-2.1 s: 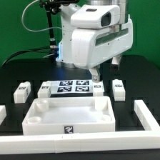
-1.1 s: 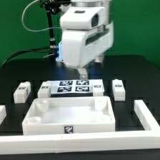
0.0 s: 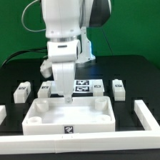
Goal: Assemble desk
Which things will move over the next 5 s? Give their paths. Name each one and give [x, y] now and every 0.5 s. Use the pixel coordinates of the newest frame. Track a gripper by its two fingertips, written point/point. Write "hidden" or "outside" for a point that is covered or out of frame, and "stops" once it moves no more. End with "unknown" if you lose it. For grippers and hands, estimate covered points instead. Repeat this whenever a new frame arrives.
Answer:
white square tabletop: [70, 116] [70, 116] [70, 116] [70, 116] [72, 117] [91, 121] [99, 120] stops
gripper: [68, 101]/[69, 92] [79, 110]/[80, 101] [79, 107]/[79, 104] [79, 106]/[79, 105] [81, 107]/[82, 106] [98, 110]/[98, 109] [103, 111]/[102, 108] [104, 115]/[101, 104] [104, 116]/[101, 104] [106, 102]/[107, 92] [107, 98]/[117, 88]

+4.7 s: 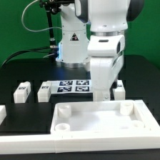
white table leg: [119, 90] [119, 90] [119, 90] [119, 90] [119, 90] [119, 90] [119, 90] [119, 90] [119, 88] [120, 86] [120, 84]
gripper: [108, 99]/[114, 89] [106, 97]/[119, 89] [111, 89]/[135, 85] [112, 89]/[136, 86] [112, 85]/[136, 83] [110, 86]/[133, 84] [111, 90]/[134, 88] [110, 90]/[131, 89] [113, 91]/[130, 90] [116, 91]/[126, 90] [117, 85]/[126, 84]

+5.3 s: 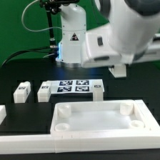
white table leg: [117, 68] [119, 64] [119, 55] [123, 63] [129, 73] [136, 82] [141, 91] [139, 96] [140, 99] [140, 101] [140, 101]
gripper: [114, 67]/[124, 65] [116, 66]/[127, 64] [112, 46]/[125, 43] [115, 49]/[129, 47] [127, 49]/[141, 48] [128, 59]/[142, 57] [132, 73]/[145, 71] [129, 77]/[142, 75] [130, 81]/[143, 79] [132, 83]/[145, 81] [128, 84]/[149, 81]

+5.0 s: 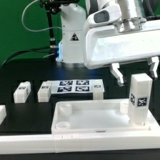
gripper: [128, 84]/[149, 81] [124, 85]/[153, 80] [122, 85]/[152, 79] [120, 89]/[151, 83] [126, 91]/[156, 85] [133, 90]/[148, 88] [130, 87]/[145, 88] [134, 87]/[143, 90] [133, 85]/[148, 93] [127, 88]/[159, 89] [123, 93]/[155, 87]

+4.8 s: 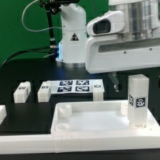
gripper: [123, 91]/[155, 87] [129, 91]/[149, 88] [129, 90]/[144, 91] [131, 88]/[139, 93] [125, 85]/[151, 91] [122, 87]/[154, 88] [124, 90]/[155, 86] [131, 89]/[146, 88] [136, 87]/[146, 90] [138, 87]/[146, 91] [131, 88]/outside

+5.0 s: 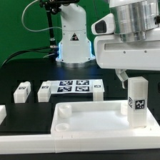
gripper: [131, 88]/outside [123, 92]/[156, 90] [131, 92]/[146, 91] [131, 91]/[143, 93] [134, 90]/[140, 94] [125, 90]/[153, 93] [121, 93]/[154, 91] [126, 93]/[146, 91] [130, 92]/[144, 92] [134, 90]/[142, 94] [138, 90]/[140, 95]

